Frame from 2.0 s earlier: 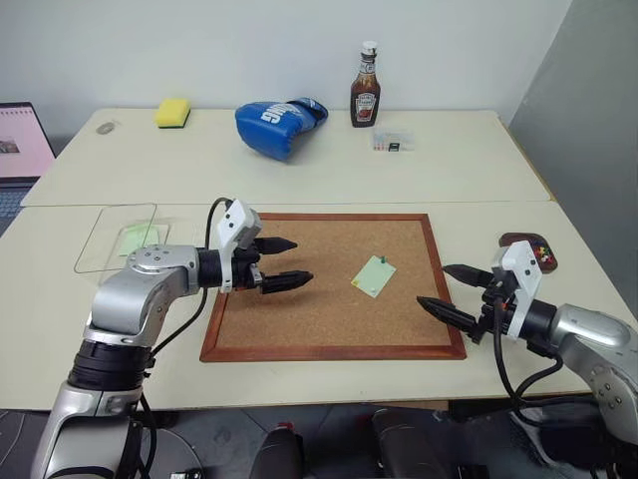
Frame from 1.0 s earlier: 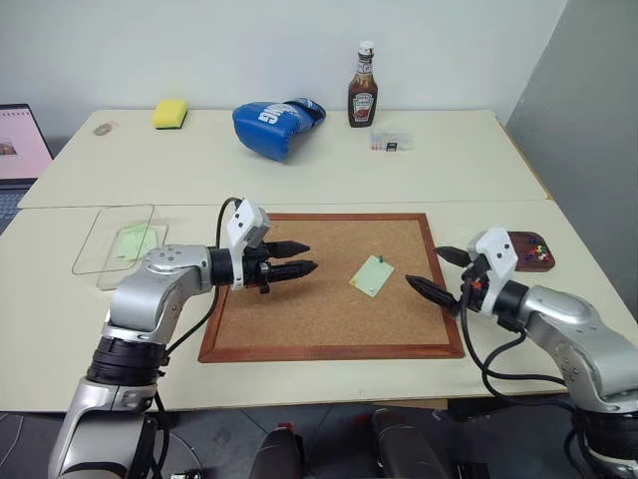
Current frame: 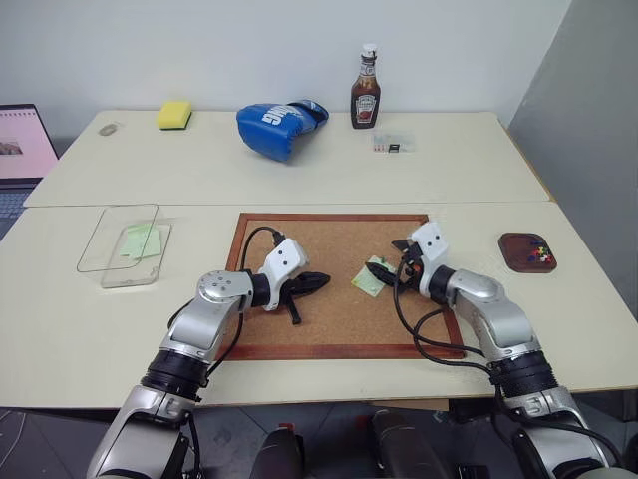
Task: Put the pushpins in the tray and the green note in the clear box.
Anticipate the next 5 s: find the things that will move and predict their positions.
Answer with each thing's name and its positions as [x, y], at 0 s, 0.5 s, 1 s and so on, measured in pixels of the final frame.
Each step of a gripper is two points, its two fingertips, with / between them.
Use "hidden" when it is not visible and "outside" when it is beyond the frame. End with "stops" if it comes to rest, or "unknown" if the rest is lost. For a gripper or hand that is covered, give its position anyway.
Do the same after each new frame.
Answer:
green pushpin: [382, 259] hidden hidden hidden hidden hidden hidden hidden hidden hidden [507, 242]
right gripper: [391, 242]/[365, 262] [384, 238]/[366, 252] [377, 234]/[368, 242] [375, 229]/[373, 232] [498, 238]/[496, 240] [516, 245]/[513, 246] [513, 239]/[506, 242] [521, 227]/[501, 231] [526, 203]/[491, 210] [470, 194]/[436, 214] [380, 255]/[362, 286]

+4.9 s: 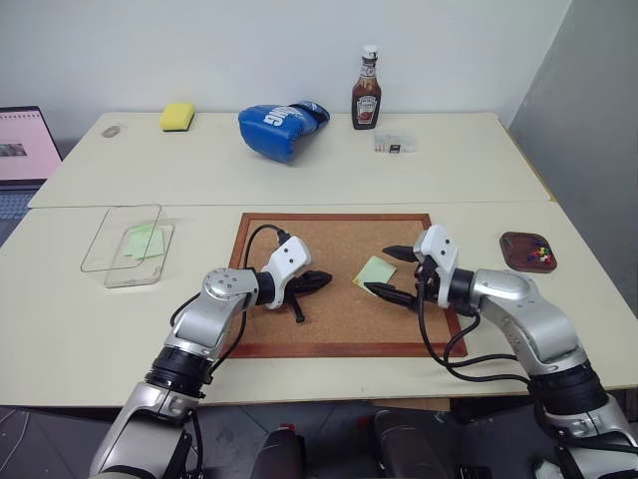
white pushpin: hidden [373, 291] hidden hidden hidden hidden hidden hidden hidden [523, 239] [523, 239]
right gripper: [382, 250]/[363, 283] [372, 274]/[359, 297] [368, 275]/[361, 288] [367, 265]/[365, 271] [418, 247]/[416, 251] [504, 246]/[502, 249] [523, 242]/[516, 246] [524, 238]/[513, 243] [514, 232]/[491, 240] [437, 229]/[411, 250] [381, 245]/[357, 274]

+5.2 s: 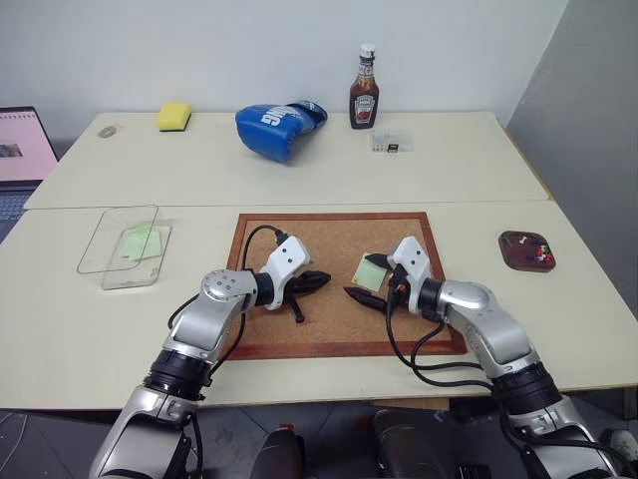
yellow pushpin: [355, 279] [355, 279] hidden hidden hidden hidden [355, 246] [353, 249] [356, 253] [358, 251] hidden
green paper note: [371, 271] [371, 271] [370, 270] hidden [380, 249] [372, 253] [362, 260] [360, 264] [363, 271] [368, 275] [372, 285]
left gripper: [331, 275]/[331, 278] [330, 275]/[330, 278] [330, 275]/[330, 278] [329, 274]/[330, 278] [330, 266]/[334, 272] [343, 253]/[349, 276] [355, 244]/[363, 287] [358, 245]/[367, 289] [361, 257]/[367, 277] [366, 270]/[368, 273] [369, 282]/[370, 284]
right gripper: [364, 256]/[343, 287] [349, 273]/[338, 292] [346, 272]/[345, 276] [349, 244]/[348, 248] [358, 229]/[357, 233] [354, 229]/[353, 233] [349, 234]/[349, 237] [347, 237]/[347, 241] [349, 240]/[349, 244] [353, 236]/[353, 240] [378, 226]/[377, 230]

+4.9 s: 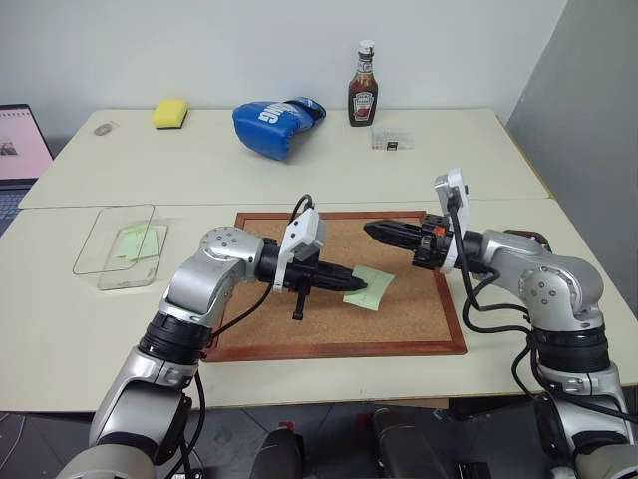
green paper note: [369, 287] [384, 277] [399, 267] [398, 265] [395, 266] [394, 266] [393, 265] [335, 222] [206, 152] hidden hidden
left gripper: [366, 283]/[367, 286] [382, 274]/[382, 277] [398, 264]/[398, 267] [396, 262]/[396, 265] [393, 263]/[393, 266] [393, 262]/[393, 265] [391, 262]/[391, 265] [333, 220]/[334, 223] [203, 153]/[207, 154] [106, 222]/[110, 221] [108, 227]/[117, 224]
right gripper: [364, 225]/[363, 229] [435, 232]/[434, 236] [507, 240]/[505, 243] [517, 246]/[515, 249] [515, 247]/[512, 249] [525, 239]/[506, 246] [530, 210]/[488, 215] [469, 202]/[435, 226] [388, 188]/[363, 236] [361, 201]/[342, 255] [361, 200]/[341, 253]

